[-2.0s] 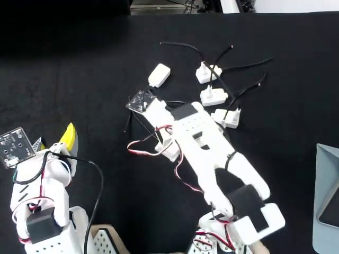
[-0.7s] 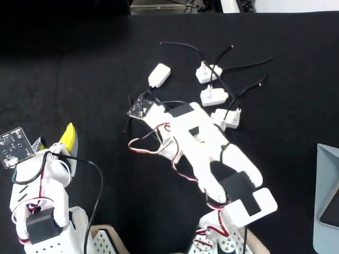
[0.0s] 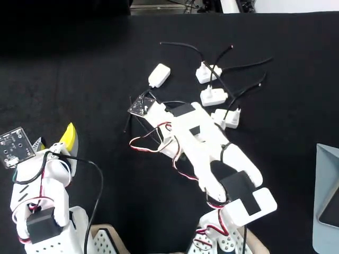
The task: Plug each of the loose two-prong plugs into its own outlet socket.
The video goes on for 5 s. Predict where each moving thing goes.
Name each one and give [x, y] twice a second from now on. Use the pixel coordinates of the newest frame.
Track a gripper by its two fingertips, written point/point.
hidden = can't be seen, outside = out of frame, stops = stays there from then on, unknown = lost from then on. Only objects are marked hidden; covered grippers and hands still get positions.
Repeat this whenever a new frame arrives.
white two-prong plug with black cord: hidden hidden hidden [121, 142] [120, 149] [122, 152] [139, 138] [171, 106] [183, 96] [188, 95] [188, 95]
left gripper: [42, 137]/[71, 123] [43, 137]/[73, 123] [48, 135]/[79, 122] [58, 133]/[89, 124] [73, 133]/[105, 130] [86, 130]/[118, 133] [88, 125]/[122, 130] [83, 120]/[117, 121] [108, 105]/[139, 112] [123, 90]/[150, 96] [131, 81]/[154, 85]
right gripper: [168, 143]/[175, 137] [165, 136]/[172, 131] [152, 129]/[160, 123] [118, 147]/[126, 140] [115, 154]/[124, 147] [116, 156]/[125, 150] [133, 142]/[141, 136] [166, 108]/[175, 105] [178, 98]/[188, 96] [183, 96]/[193, 95] [183, 96]/[193, 95]

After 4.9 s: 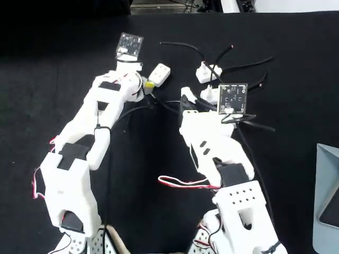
white outlet socket with black cord: [159, 75] hidden hidden hidden hidden hidden hidden [117, 146] stops
white two-prong plug with black cord: [188, 95] [188, 95] [188, 95] [188, 95] [188, 95] [188, 95] [163, 111] [144, 124] hidden hidden hidden
left gripper: [130, 81]/[154, 85] [134, 83]/[152, 86] [138, 85]/[150, 87] [142, 87]/[148, 89] [128, 115]/[133, 118] [113, 144]/[118, 147] [105, 148]/[110, 150] [98, 151]/[103, 153] [95, 150]/[99, 152] stops
right gripper: [183, 96]/[193, 95] [183, 96]/[193, 95] [183, 96]/[193, 95] [183, 96]/[193, 95] [183, 97]/[193, 95] [183, 97]/[193, 95] [160, 114]/[168, 110] [138, 130]/[145, 124] [124, 138]/[130, 131] [121, 140]/[127, 134] [120, 141]/[126, 135]

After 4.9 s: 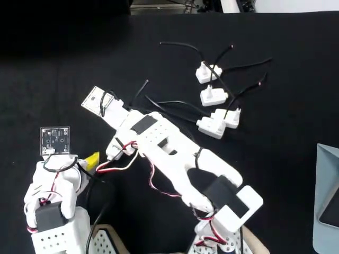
white outlet socket with black cord: [116, 147] [115, 147] [159, 122] [170, 119] [175, 119] stops
left gripper: [95, 150]/[99, 152] [95, 150]/[99, 152] [66, 148]/[99, 152] [66, 148]/[100, 153] [67, 150]/[94, 154] [69, 153]/[78, 155] [69, 154]/[75, 156] [69, 155]/[75, 156] [75, 161]/[81, 162] [79, 169]/[84, 170] [79, 169]/[84, 170]
right gripper: [120, 141]/[127, 135] [120, 141]/[126, 135] [166, 117]/[173, 112] [174, 115]/[187, 106] [180, 123]/[195, 114] [186, 139]/[200, 134] [192, 146]/[201, 144] [194, 154]/[201, 151] [198, 166]/[204, 164] [200, 171]/[206, 169] [200, 171]/[206, 169]

